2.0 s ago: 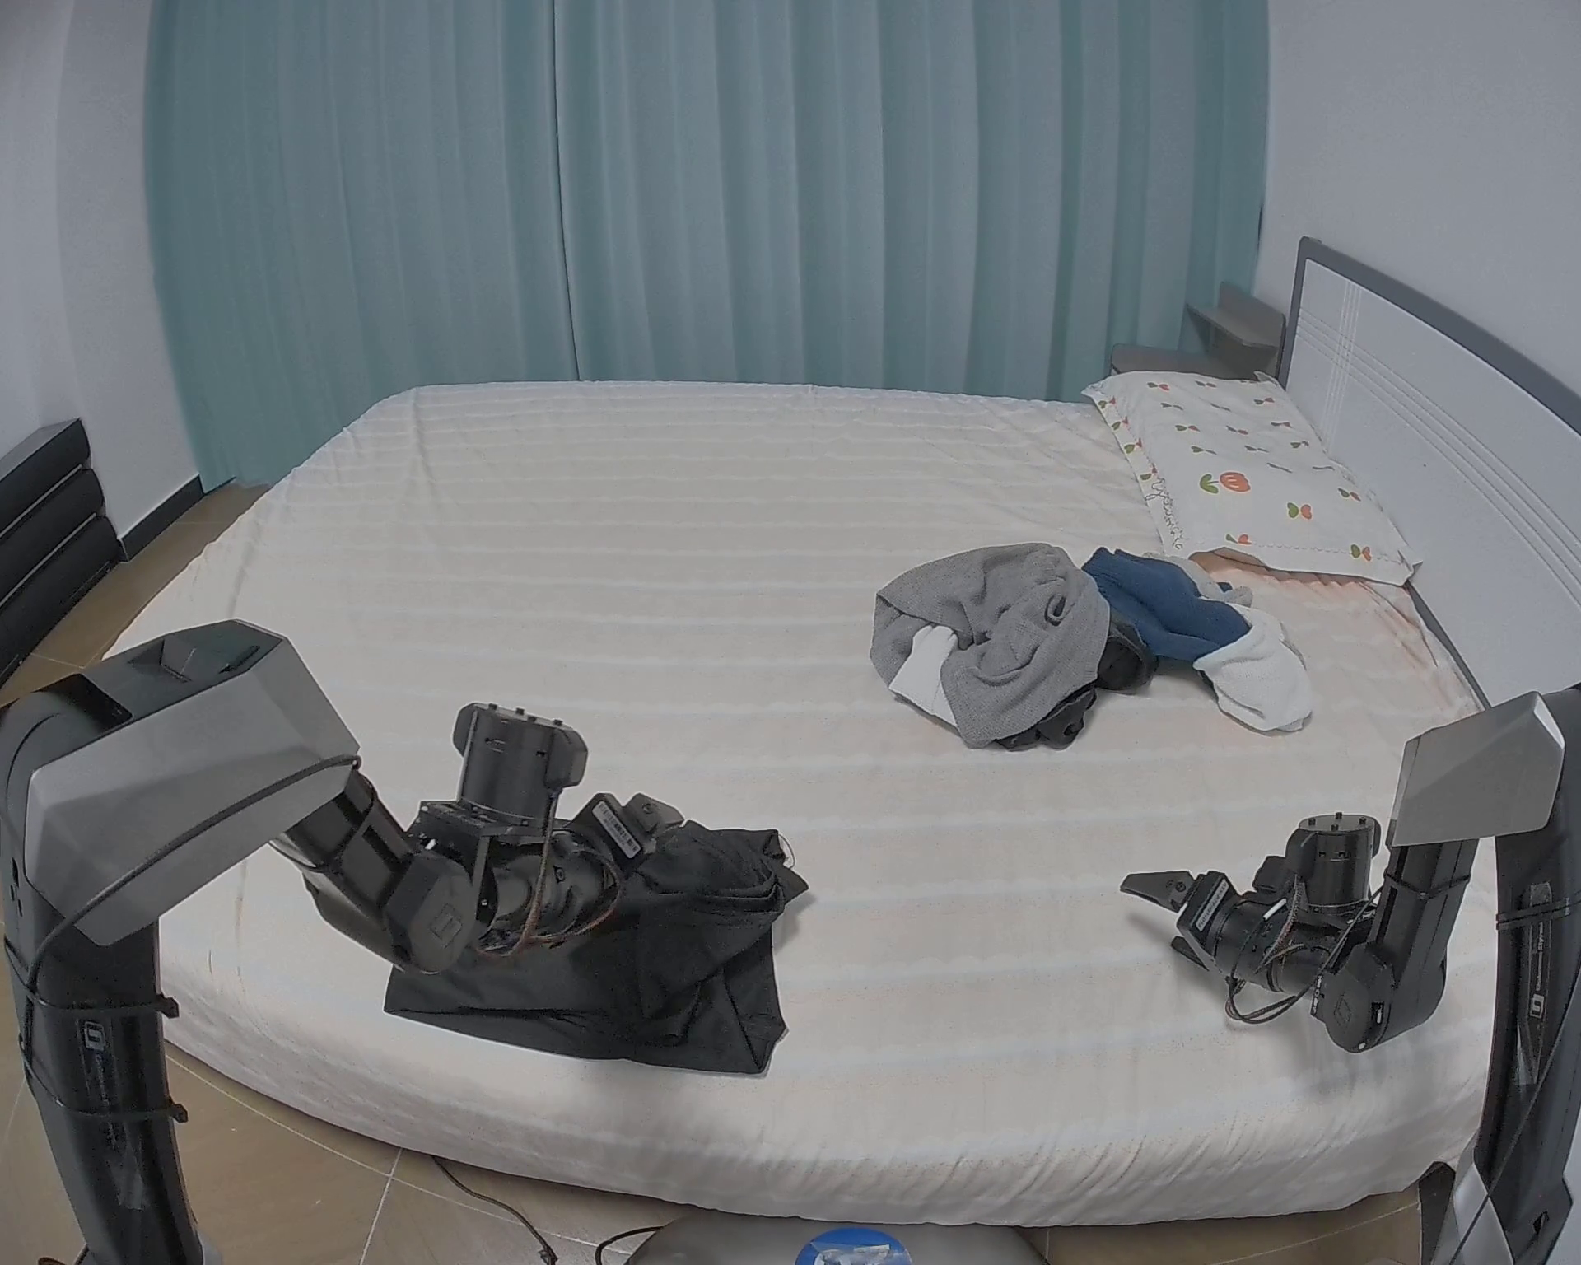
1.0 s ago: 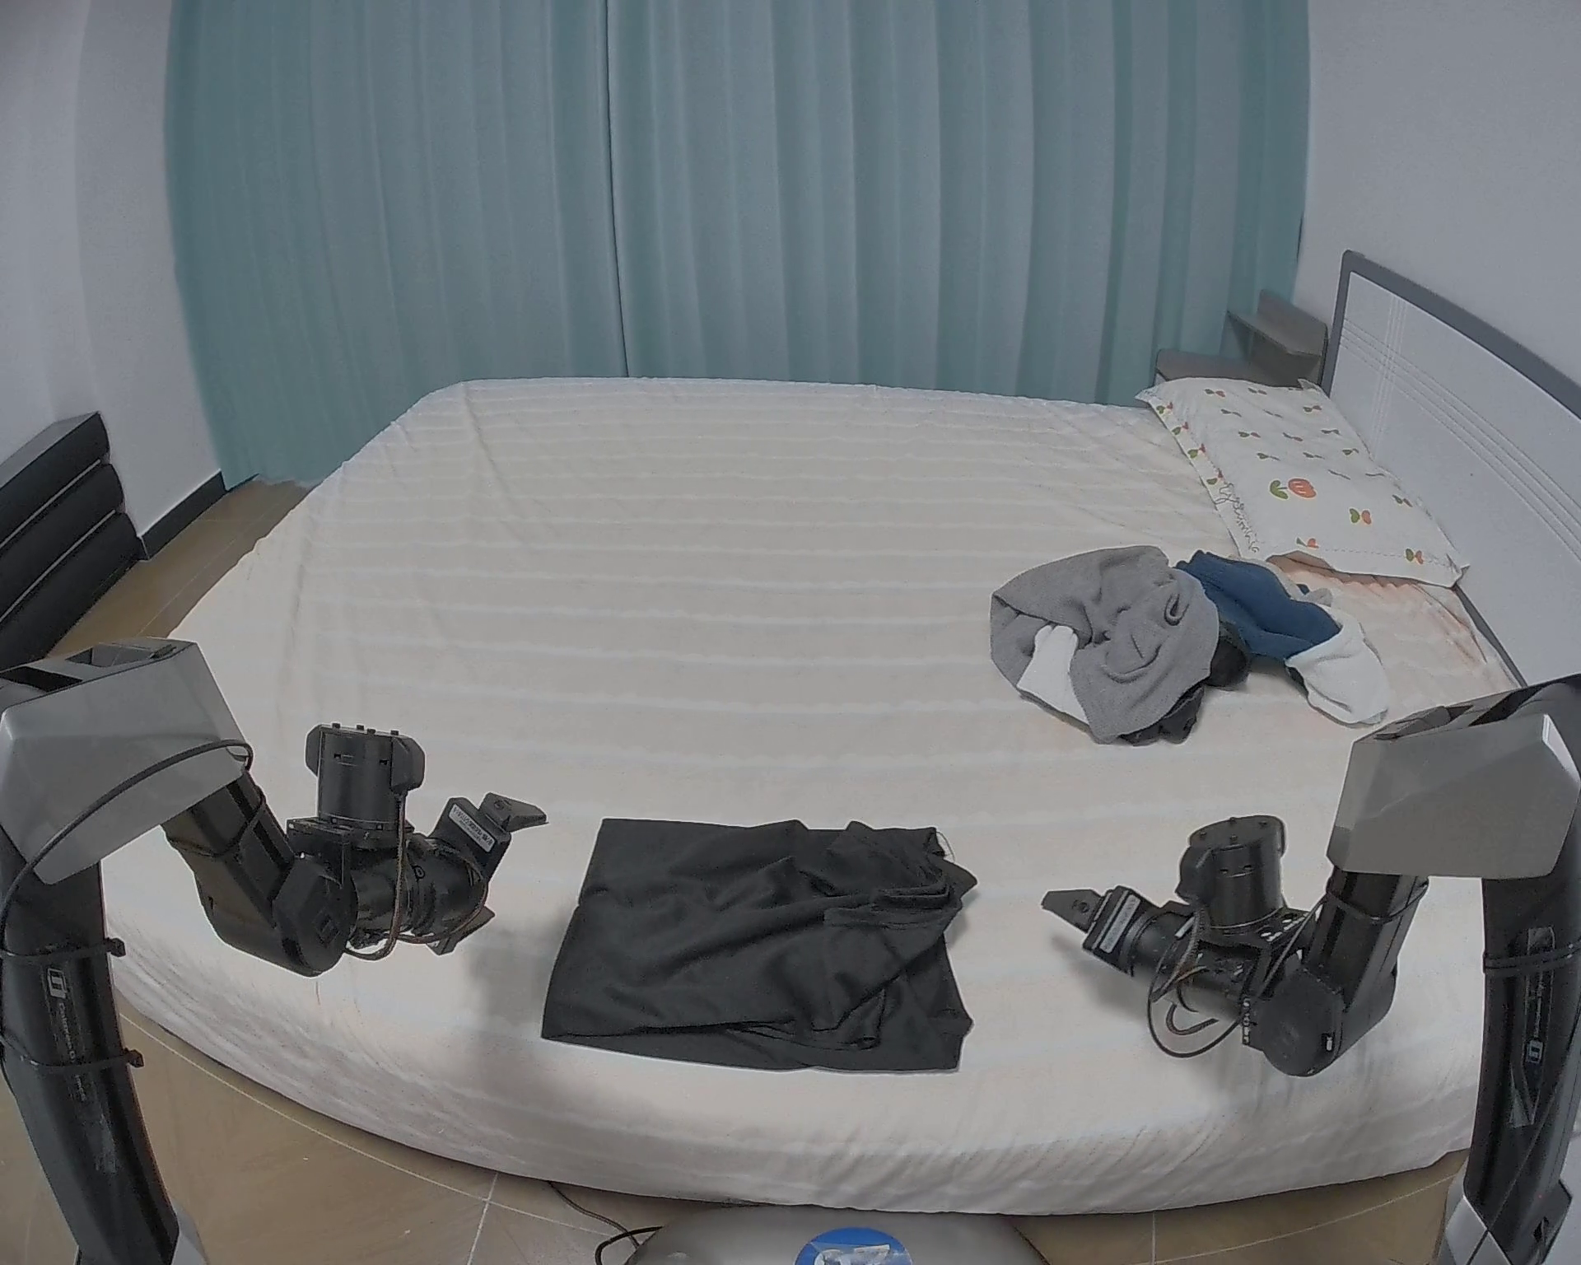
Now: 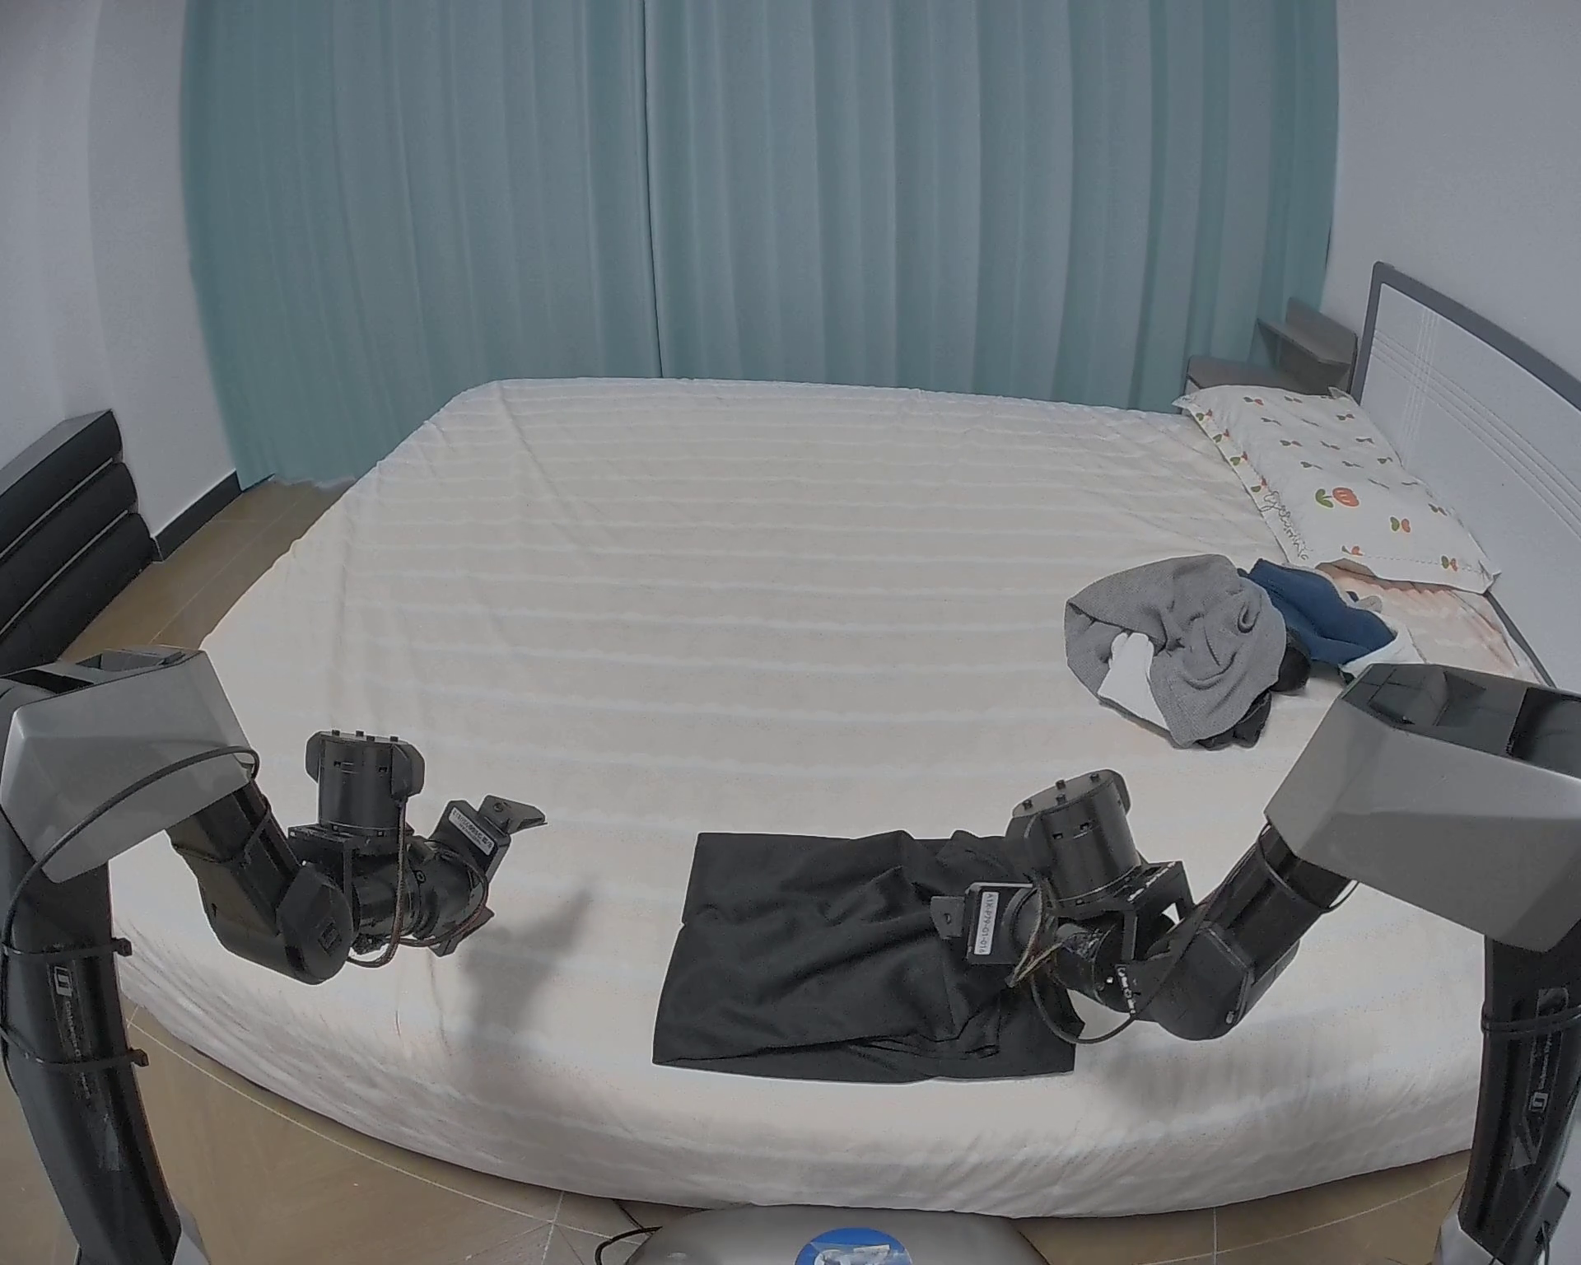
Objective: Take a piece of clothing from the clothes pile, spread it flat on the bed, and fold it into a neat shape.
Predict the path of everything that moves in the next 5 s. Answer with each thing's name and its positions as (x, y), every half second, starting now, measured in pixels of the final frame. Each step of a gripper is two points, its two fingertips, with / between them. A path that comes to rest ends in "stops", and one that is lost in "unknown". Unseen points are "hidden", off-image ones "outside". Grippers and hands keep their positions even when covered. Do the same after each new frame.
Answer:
black folded garment: (872, 956) (872, 956) (872, 956) (873, 962) (877, 988) stops
robot's right gripper: (945, 887)/(1060, 893) (981, 922)/(1095, 912) (1081, 978)/(1187, 966) (1053, 871)/(1143, 895) (973, 824)/(1050, 857) (970, 843)/(1044, 874) (1026, 864)/(1030, 865) (1073, 867)/(1077, 869) (1045, 842)/(1096, 869) (983, 804)/(1053, 841) (1002, 843)/(1027, 855)

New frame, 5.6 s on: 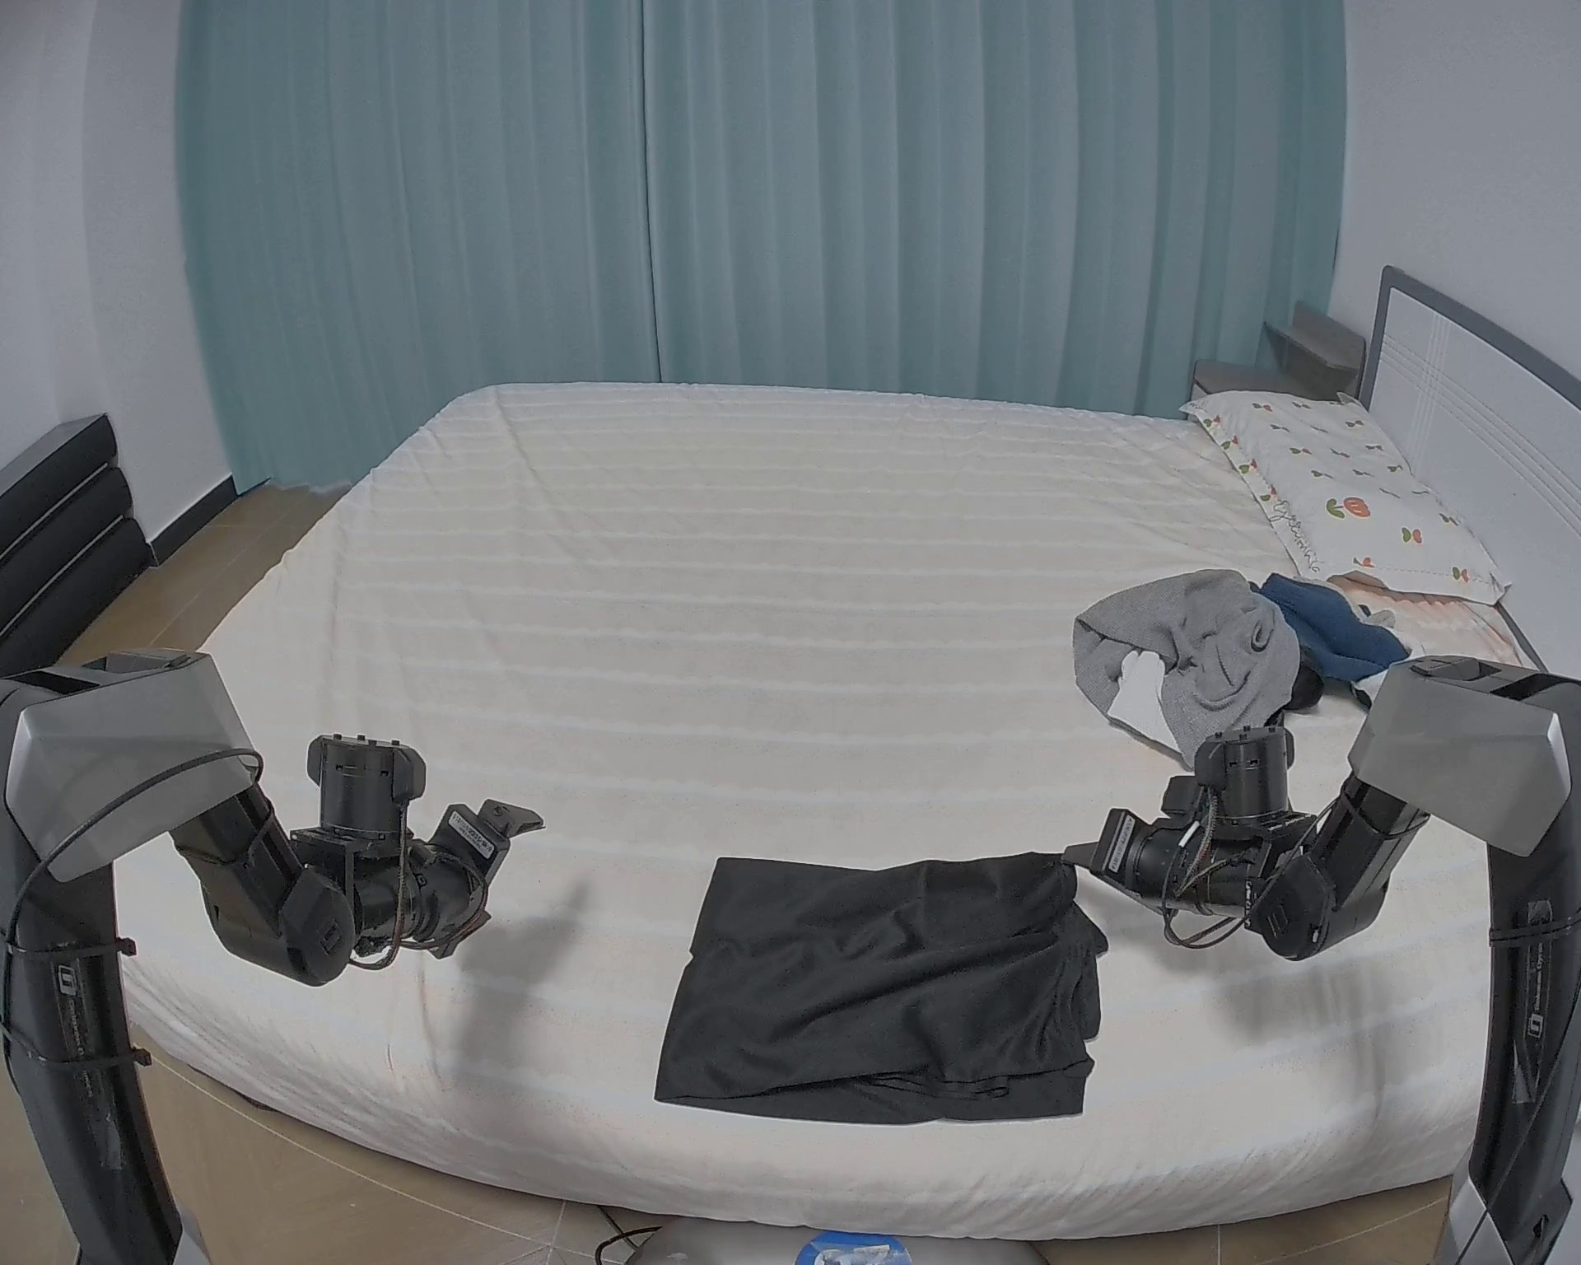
robot's right gripper: (1068, 843)/(1071, 845) (1099, 871)/(1102, 874) (1081, 854)/(1142, 894) (1035, 939)/(1108, 962) (1041, 1002)/(1062, 1006) (1099, 1049)/(1103, 1049) (1111, 1095)/(1141, 1091) (1060, 959)/(1134, 971) (1028, 864)/(1099, 892) (1068, 871)/(1086, 880) (1087, 865)/(1090, 868)

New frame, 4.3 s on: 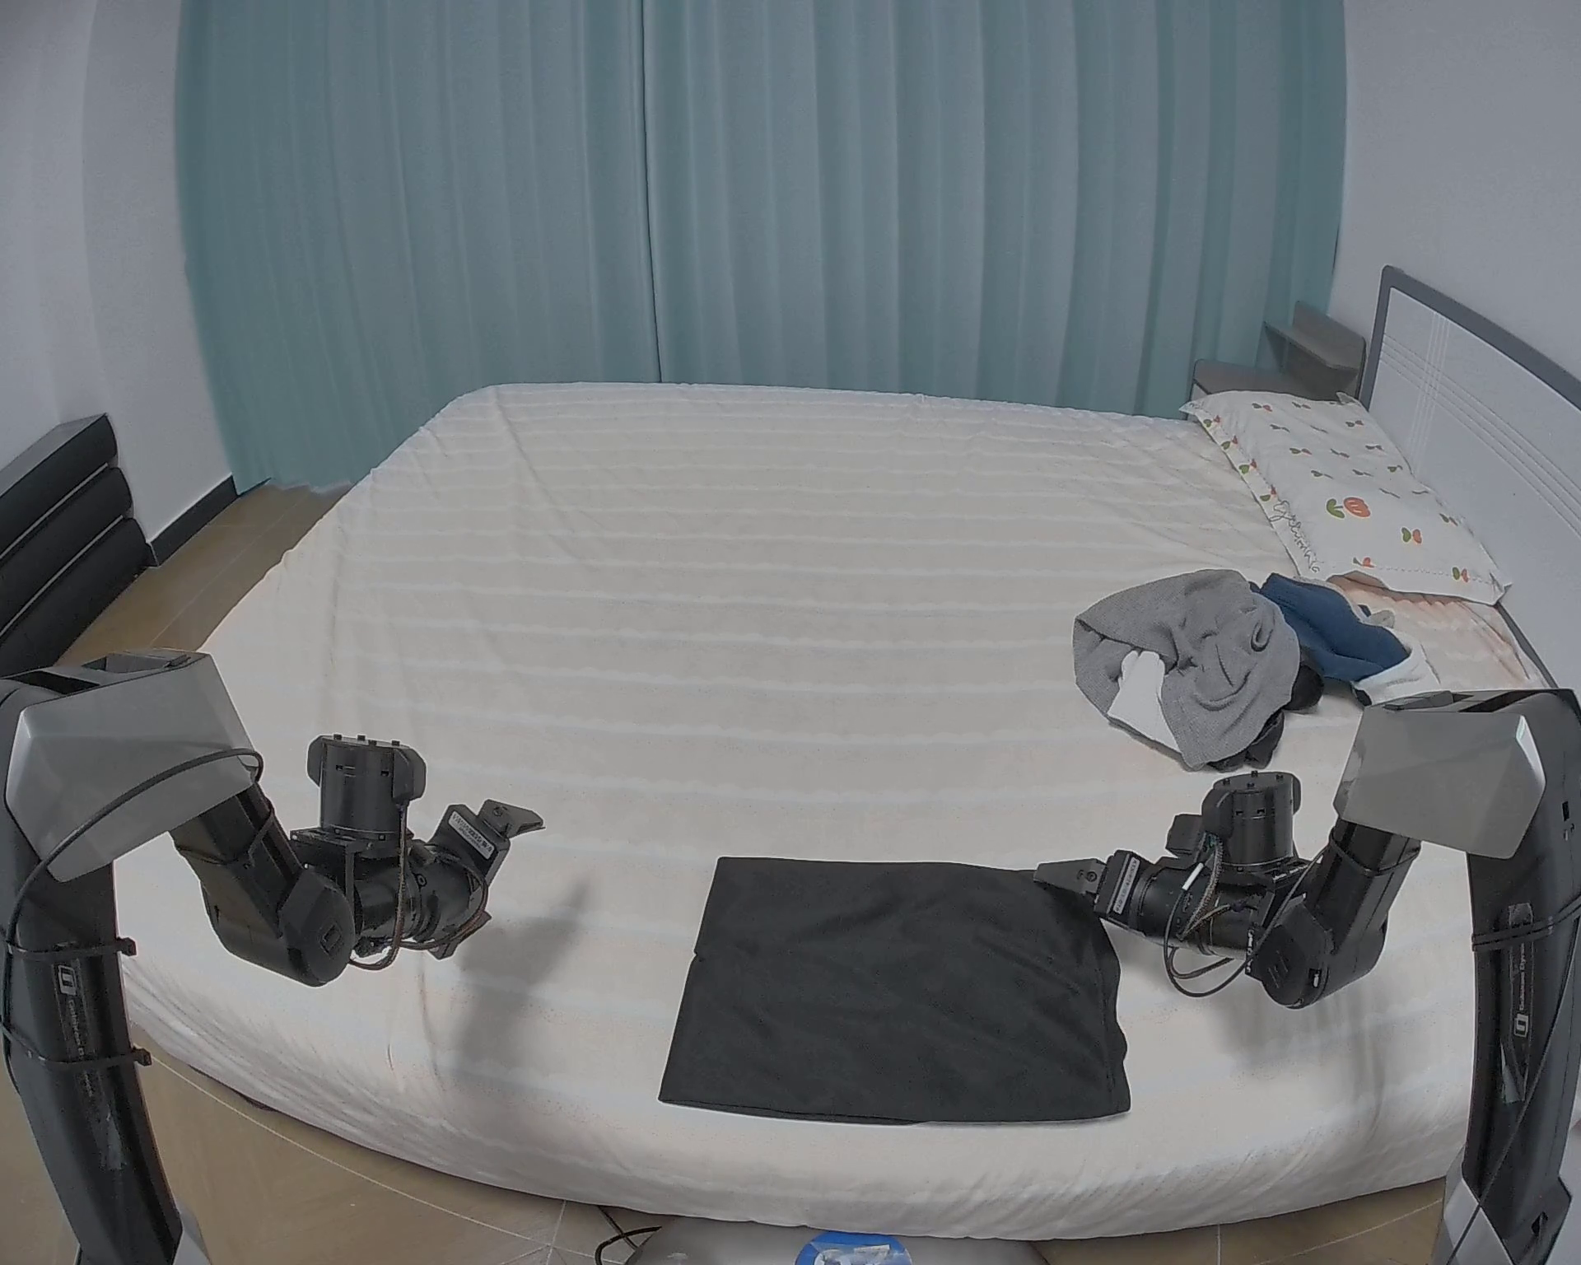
black folded garment: (897, 993) (898, 993) (898, 993) (899, 993) (899, 993) (901, 993) (902, 995) (902, 990) (902, 968) (860, 959) (802, 964)
robot's left gripper: (488, 910)/(538, 821) (488, 910)/(539, 821) (489, 910)/(540, 821) (488, 910)/(539, 821) (488, 911)/(540, 823) (489, 913)/(541, 825) (489, 913)/(542, 825) (490, 913)/(541, 824) (492, 899)/(542, 809) (525, 888)/(574, 795) (548, 905)/(615, 828)
robot's right gripper: (1042, 859)/(1105, 892) (1080, 867)/(1084, 870) (1076, 854)/(1101, 872) (1093, 942)/(1158, 974) (1080, 1021)/(1143, 1035) (1111, 1075)/(1115, 1076) (1117, 1087)/(1125, 1088) (1103, 987)/(1160, 1024) (1123, 938)/(1167, 991) stops

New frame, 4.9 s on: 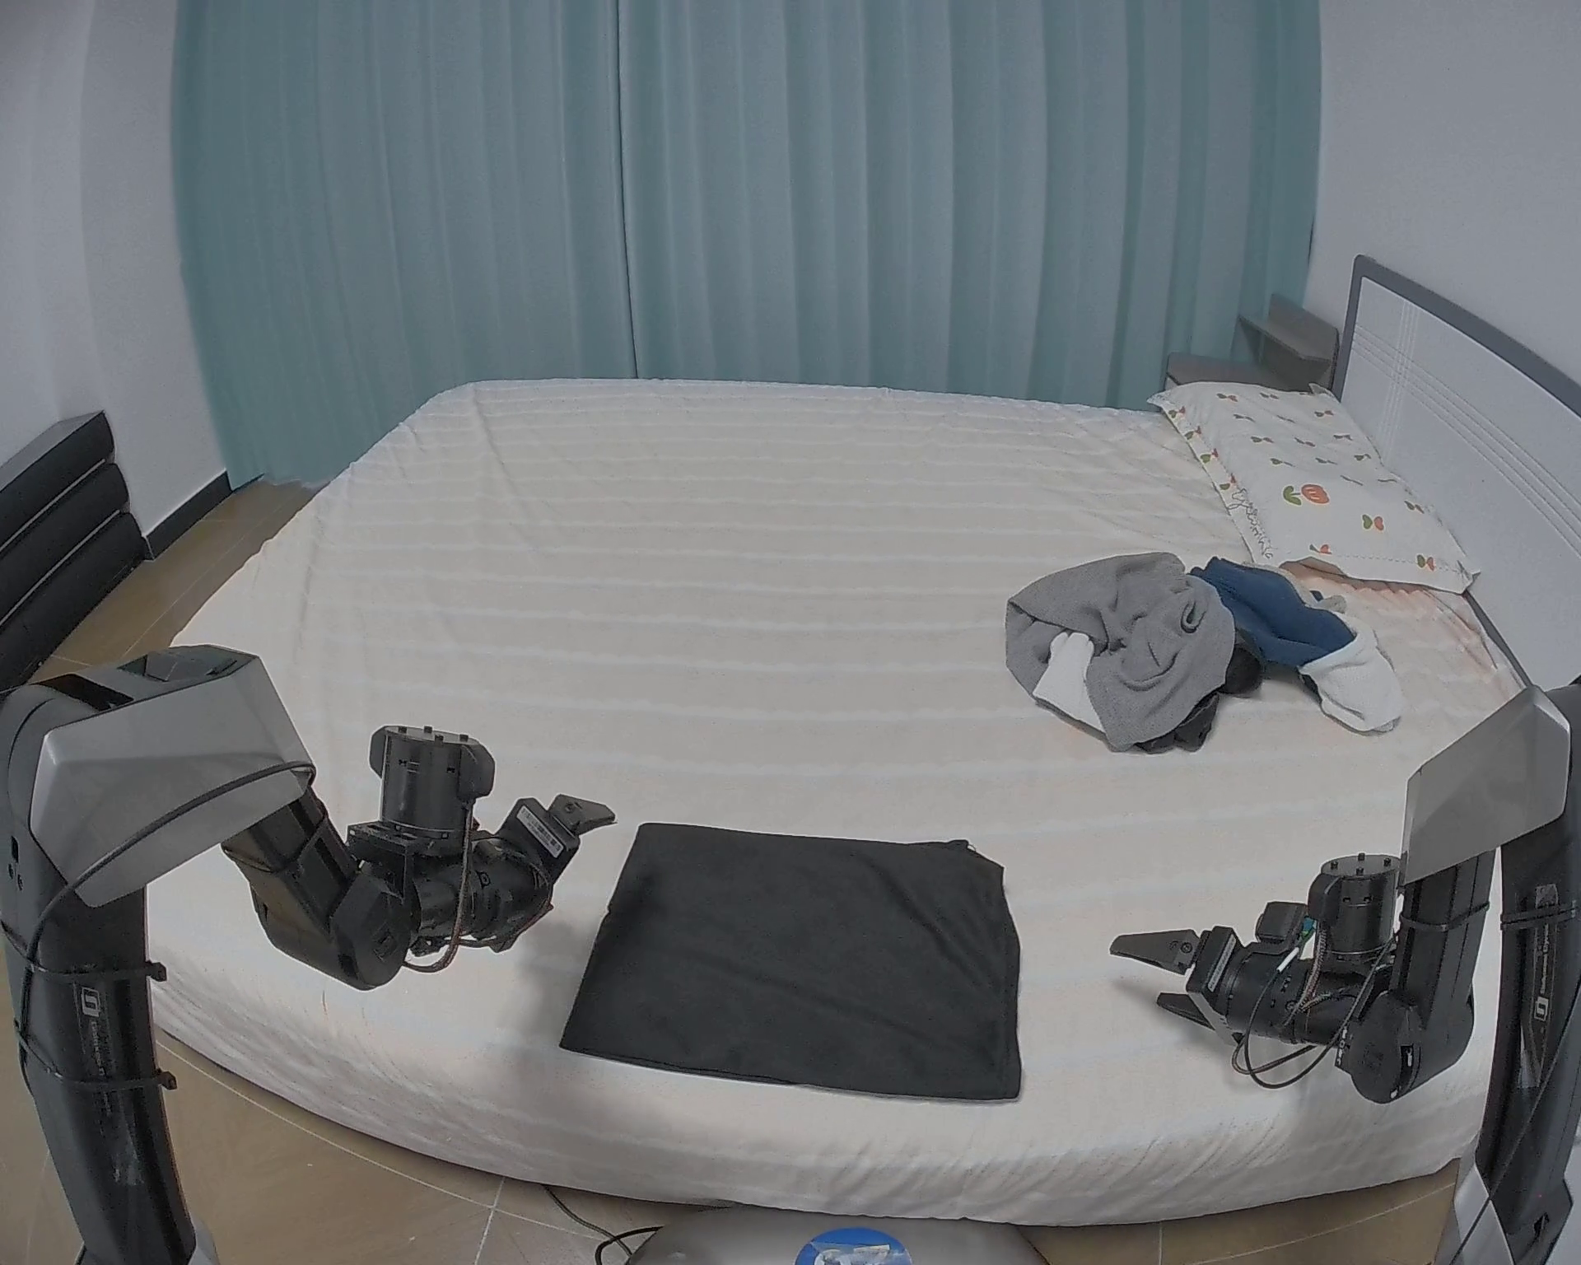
black folded garment: (805, 964) (791, 966) (777, 969) (767, 970) (766, 968) (768, 967) (772, 962) (763, 956) (754, 955) stops
robot's left gripper: (549, 900)/(610, 815) (544, 922)/(624, 867) (553, 931)/(637, 886) (563, 933)/(632, 896) (590, 918)/(596, 915) (590, 911)/(595, 907) (579, 909)/(584, 905) (559, 905)/(564, 901) (553, 904)/(557, 900) (553, 910)/(558, 907) (523, 939)/(591, 886)

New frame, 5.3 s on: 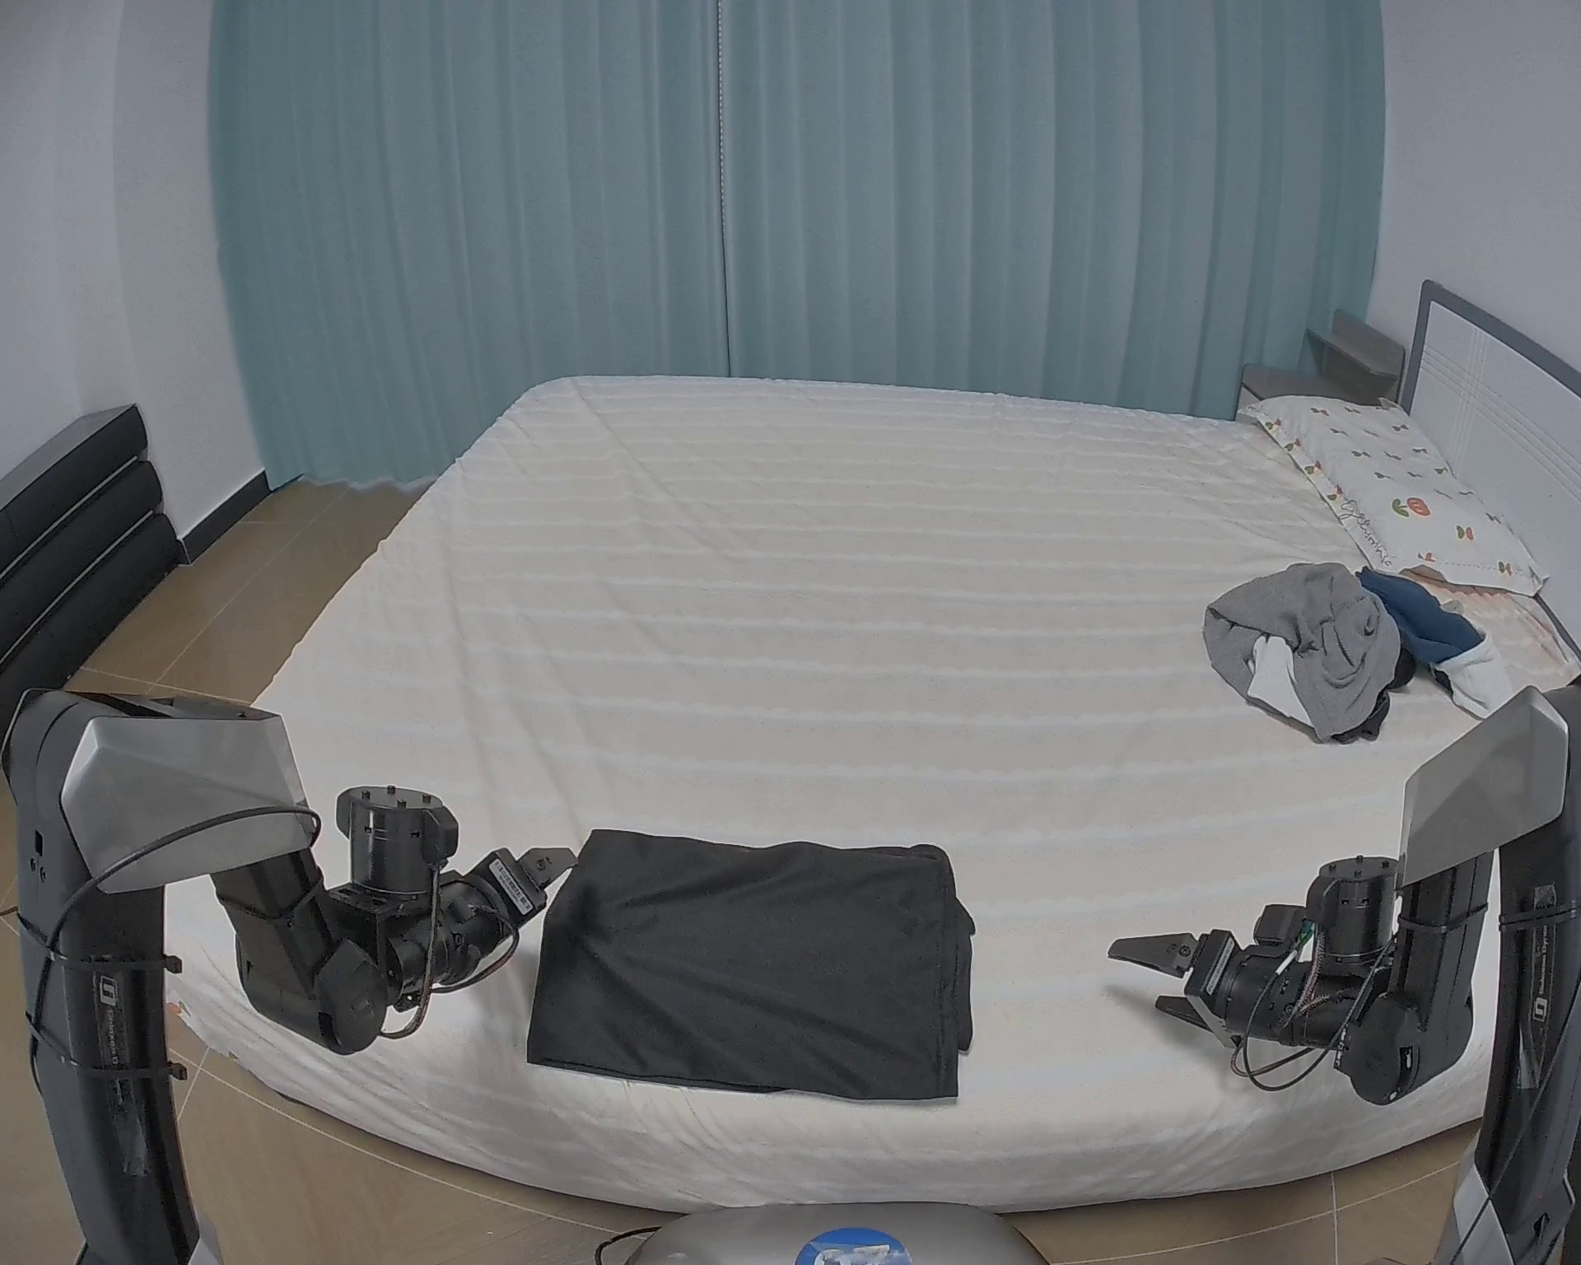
robot's left gripper: (498, 918)/(572, 857) (483, 880)/(559, 819) (393, 792)/(483, 732) (241, 718)/(336, 663) (75, 759)/(167, 730) outside/(16, 917) outside outside/(43, 982) outside/(68, 997) (54, 1032)/(164, 1087) (53, 1037)/(156, 1086)
robot's right gripper: (1117, 938)/(1162, 990) (1123, 915)/(1179, 966) (1181, 865)/(1260, 885) (1334, 852)/(1415, 851) (1468, 928)/(1534, 906) (1576, 1003)/outside outside (1545, 1059)/outside (1543, 1032)/outside (1477, 1071)/(1568, 1002) (1480, 1068)/(1565, 1008)

